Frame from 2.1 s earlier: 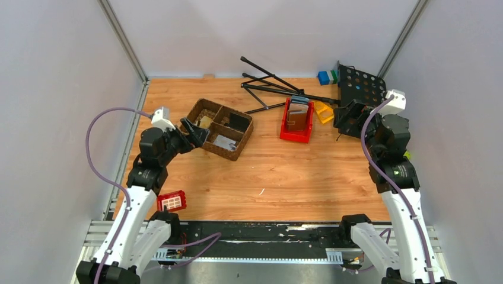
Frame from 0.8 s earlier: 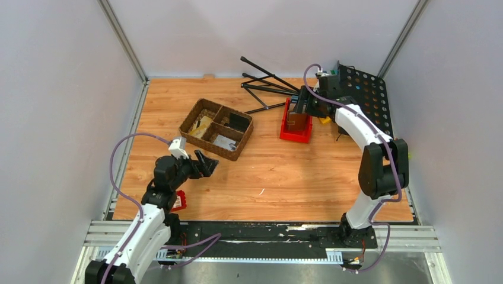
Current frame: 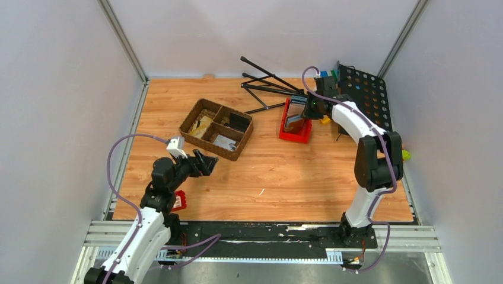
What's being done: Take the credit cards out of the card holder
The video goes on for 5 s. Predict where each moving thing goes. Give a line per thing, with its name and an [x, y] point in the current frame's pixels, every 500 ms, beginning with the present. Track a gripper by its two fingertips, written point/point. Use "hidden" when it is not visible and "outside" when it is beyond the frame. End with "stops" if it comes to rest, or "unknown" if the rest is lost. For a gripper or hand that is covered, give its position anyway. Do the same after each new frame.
brown leather card holder: [295, 122] [292, 120] [280, 161] [273, 167] [266, 169] [263, 166] [263, 162] [259, 160] [249, 161] stops
robot's left gripper: [201, 158]/[217, 158] [203, 159]/[218, 159] [225, 163]/[239, 170] [237, 151]/[248, 158] [254, 154]/[257, 161] [259, 159]/[258, 164] [258, 162]/[258, 162] [252, 154]/[252, 154] [247, 158]/[247, 158] stops
robot's right gripper: [303, 116]/[303, 116] [303, 112]/[303, 112] [290, 149]/[291, 149] [281, 153]/[281, 153] [272, 153]/[272, 152] [264, 148]/[264, 148] [262, 144]/[261, 136] [270, 142]/[286, 136] [259, 154]/[274, 154] [251, 160]/[265, 161] [256, 162]/[267, 164]

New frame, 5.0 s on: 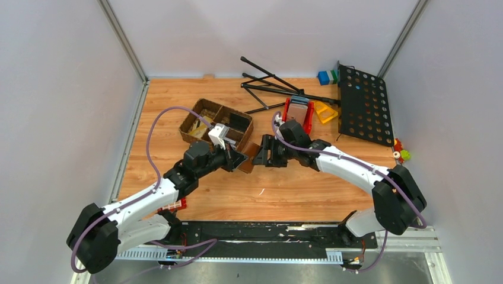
brown leather card holder: [249, 158] [249, 158] [248, 159] [248, 160] [245, 162] [249, 148] [254, 152] [257, 151] [260, 161] [266, 177] [266, 177]
robot's left gripper: [247, 156]/[247, 156] [240, 154]/[240, 154] [244, 156]/[244, 156] [246, 159]/[246, 159] [243, 160]/[243, 160] [246, 147]/[246, 147] [250, 151]/[250, 151] [253, 150]/[253, 150] [251, 157]/[258, 158] [244, 166]/[254, 169] [246, 177]/[257, 181]
robot's right gripper: [254, 162]/[266, 164] [277, 165]/[287, 167] [257, 161]/[271, 162] [250, 159]/[262, 160] [251, 161]/[261, 163] [270, 171]/[280, 172] [260, 163]/[274, 160] [265, 157]/[268, 158] [273, 164]/[273, 164] [275, 174]/[276, 174] [275, 175]/[276, 175]

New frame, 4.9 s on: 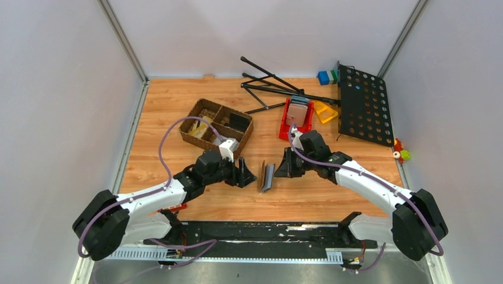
robot's left gripper: [245, 174]/[256, 178] [251, 177]/[264, 181] [254, 174]/[267, 177] [255, 177]/[263, 179] [258, 178]/[259, 179] [254, 181]/[257, 182] [250, 183]/[256, 184] [253, 181]/[264, 182] [250, 177]/[260, 178] [242, 182]/[248, 183] [243, 182]/[253, 182]

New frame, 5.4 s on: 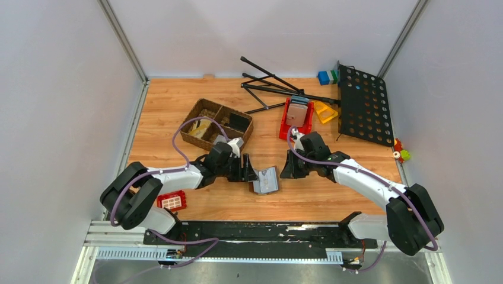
brown leather card holder: [264, 181] [262, 181] [261, 175] [262, 166] [263, 159] [264, 159] stops
robot's left gripper: [248, 179]/[258, 178] [256, 180]/[256, 180] [255, 174]/[255, 174] [254, 164]/[254, 164] [256, 157]/[256, 157] [257, 156]/[257, 156] [253, 155]/[255, 154] [238, 151]/[244, 152] [261, 159]/[263, 159] [265, 161]/[266, 161] [268, 160]/[268, 160]
robot's right gripper: [281, 176]/[282, 176] [281, 176]/[282, 175] [278, 174]/[295, 174] [277, 170]/[292, 170] [278, 160]/[284, 160] [277, 158]/[279, 158] [277, 159]/[277, 159] stops

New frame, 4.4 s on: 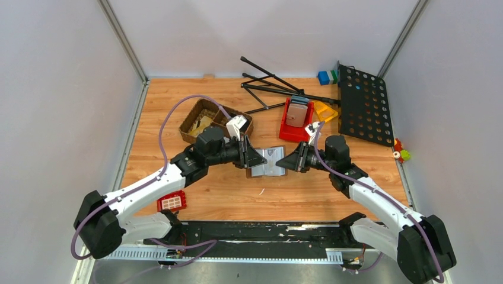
robot's left gripper: [265, 160]/[267, 161] [267, 160]/[267, 160] [275, 165]/[275, 165] [267, 164]/[267, 164] [264, 162]/[266, 161] [262, 157]/[262, 157] [262, 158]/[262, 157] [263, 161]/[263, 161] stops

